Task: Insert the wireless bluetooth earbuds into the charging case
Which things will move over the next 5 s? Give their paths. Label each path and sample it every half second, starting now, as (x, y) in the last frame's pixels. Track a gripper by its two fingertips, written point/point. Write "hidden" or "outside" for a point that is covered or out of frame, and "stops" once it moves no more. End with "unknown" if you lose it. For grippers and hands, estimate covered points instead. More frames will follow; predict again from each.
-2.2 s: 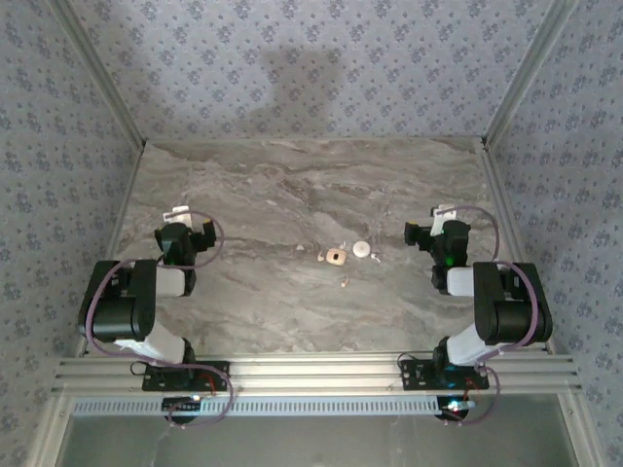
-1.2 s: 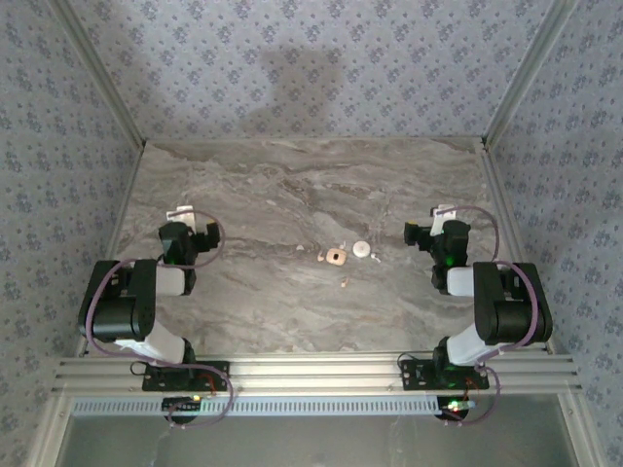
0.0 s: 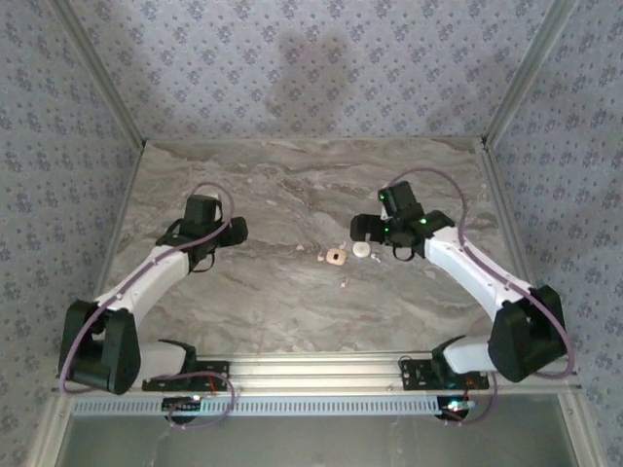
round white charging case: (361, 249) (361, 249) (361, 249) (361, 249) (361, 249) hidden (338, 195) (330, 198) (324, 206) (321, 209) (317, 213)
robot's left gripper: (212, 232)/(240, 226) (220, 238)/(246, 233) (224, 237)/(250, 232) (225, 237)/(250, 232) (232, 236)/(256, 232) (266, 213)/(288, 222) (293, 218)/(308, 234) (305, 213)/(319, 233) (307, 210)/(321, 228) stops
robot's right gripper: (358, 230)/(391, 233) (350, 248)/(375, 246) (353, 252)/(377, 248) (352, 254)/(371, 250) (355, 247)/(370, 244) (343, 203)/(356, 203) (332, 198)/(343, 197) (322, 203)/(329, 202) (317, 211)/(323, 211) (313, 217)/(319, 217) (312, 218)/(318, 218)

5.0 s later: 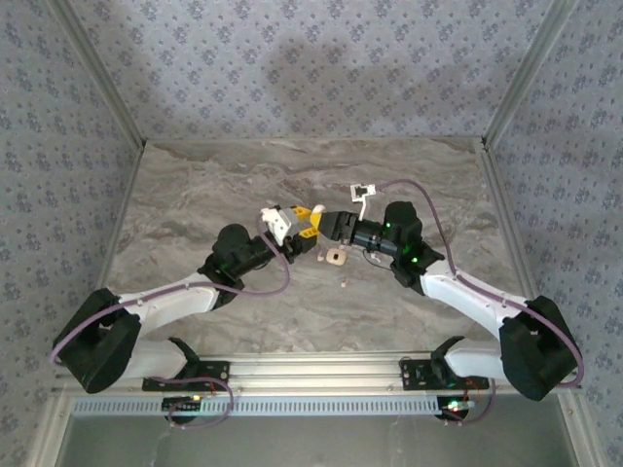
round white charging case: (317, 213) (318, 212) (317, 216) (320, 222) (323, 229) (324, 231) (325, 233) (326, 236) (327, 240) (330, 245) (326, 252)
robot's left gripper: (311, 212)/(320, 225) (315, 217)/(320, 224) (309, 216)/(313, 222) (317, 227)/(319, 234) (318, 230)/(319, 237) (319, 232)/(320, 239) (320, 235)/(320, 242) (323, 237)/(322, 244) (321, 231)/(322, 250) (308, 229)/(312, 251) (304, 238)/(308, 260)
robot's right gripper: (312, 218)/(318, 218) (314, 219)/(324, 220) (333, 222)/(345, 208) (339, 238)/(344, 214) (341, 239)/(345, 214) (343, 244)/(345, 219) (335, 246)/(332, 223) (331, 243)/(328, 230) (332, 242)/(332, 235) (334, 246)/(334, 240) (328, 254)/(328, 247)

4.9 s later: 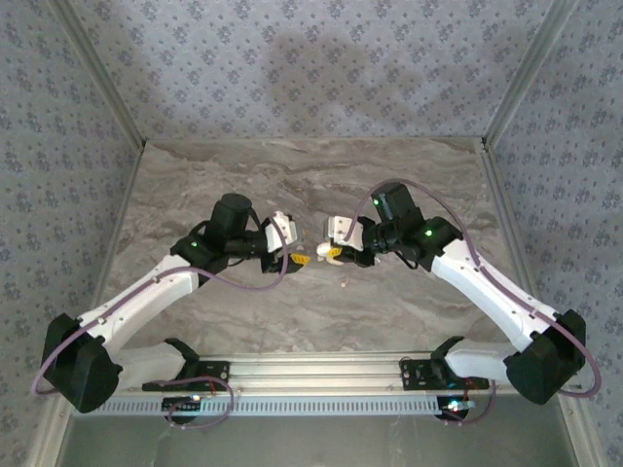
robot's left gripper: (304, 236)/(308, 258) (305, 244)/(308, 266) (310, 249)/(311, 270) (313, 258)/(313, 265) (315, 251)/(315, 257) (315, 252)/(315, 258) (316, 249)/(316, 258) (316, 245)/(316, 262) (315, 250)/(315, 259) stops
robot's right gripper: (329, 252)/(330, 245) (327, 258)/(327, 252) (321, 265)/(321, 258) (320, 266)/(319, 253) (336, 258)/(337, 237) (325, 256)/(323, 238) (323, 254)/(322, 247) (323, 254)/(322, 248) (321, 254)/(320, 248) (320, 252)/(319, 236) (323, 239)/(324, 224)

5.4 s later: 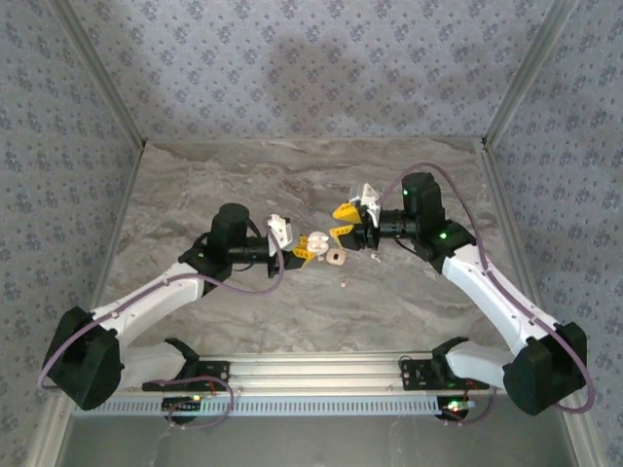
round white charging case: (317, 243) (314, 245) (313, 248) (314, 247) (314, 246) (314, 245) (314, 244) (313, 242) (311, 236) (309, 230) (310, 226)
robot's left gripper: (313, 248)/(314, 254) (305, 248)/(306, 252) (308, 254)/(310, 259) (310, 252)/(311, 257) (310, 252)/(312, 257) (310, 252)/(312, 257) (311, 252)/(312, 256) (308, 247)/(309, 251) (307, 244)/(308, 249) (307, 236)/(309, 241) (308, 232)/(310, 237)
robot's right gripper: (330, 232)/(334, 216) (358, 229)/(369, 224) (375, 249)/(386, 244) (368, 254)/(378, 248) (370, 258)/(379, 252) (370, 259)/(378, 254) (371, 258)/(377, 254) (363, 249)/(368, 247) (358, 247)/(363, 245) (350, 232)/(355, 231) (338, 216)/(342, 214)

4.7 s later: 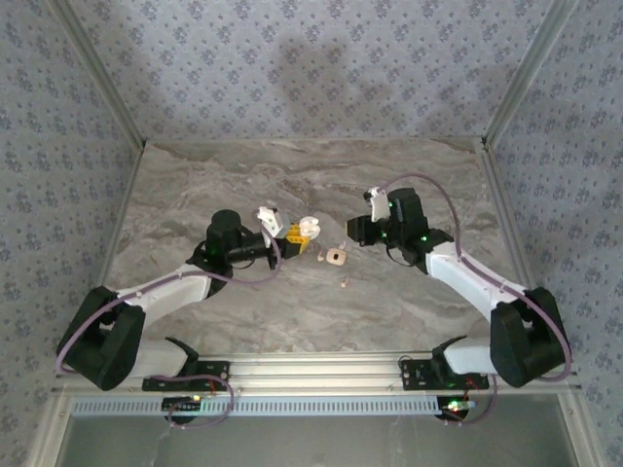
round white charging case: (309, 228) (311, 226) (310, 225) (309, 223) (308, 223) (307, 223) (304, 224) (290, 226) (286, 225) stops
first white earbud: hidden hidden (317, 223) (313, 225) hidden hidden (309, 226) (296, 228) (292, 226) stops
square beige charging case: (336, 257) (336, 257) (336, 257) (336, 257) (336, 257) (336, 257) (336, 257) (336, 257) (336, 257) (325, 259) (322, 260)
robot's left gripper: (306, 234)/(308, 238) (308, 232)/(310, 237) (308, 230)/(310, 235) (308, 229)/(310, 234) (306, 229)/(309, 234) (305, 229)/(308, 234) (301, 231)/(304, 235) (287, 232)/(291, 236) (284, 231)/(287, 235) stops
robot's right gripper: (346, 225)/(351, 224) (329, 213)/(334, 210) (317, 217)/(322, 214) (313, 219)/(317, 217) (311, 221)/(315, 219) (309, 221)/(317, 218) (325, 216)/(337, 213) (350, 238)/(365, 238) (336, 254)/(351, 256) (319, 249)/(333, 251) (327, 231)/(341, 229)

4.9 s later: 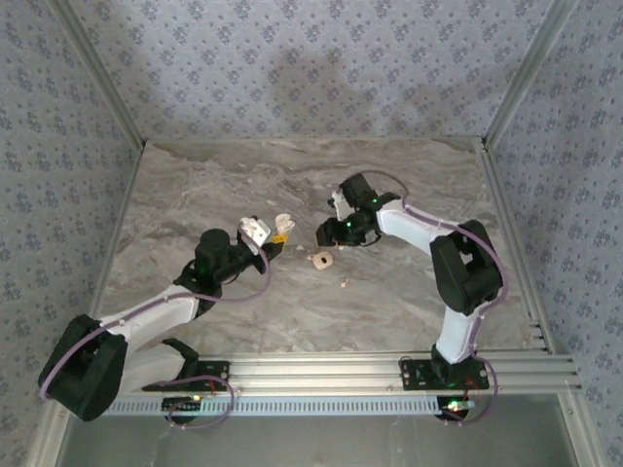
robot's right gripper: (320, 243)/(334, 243) (337, 215)/(348, 210) (346, 238)/(347, 223) (345, 249)/(341, 233) (345, 255)/(340, 240) (348, 256)/(345, 243) (352, 262)/(350, 250) (347, 244)/(352, 230) (341, 244)/(349, 235) (337, 249)/(345, 240) (338, 253)/(345, 246)

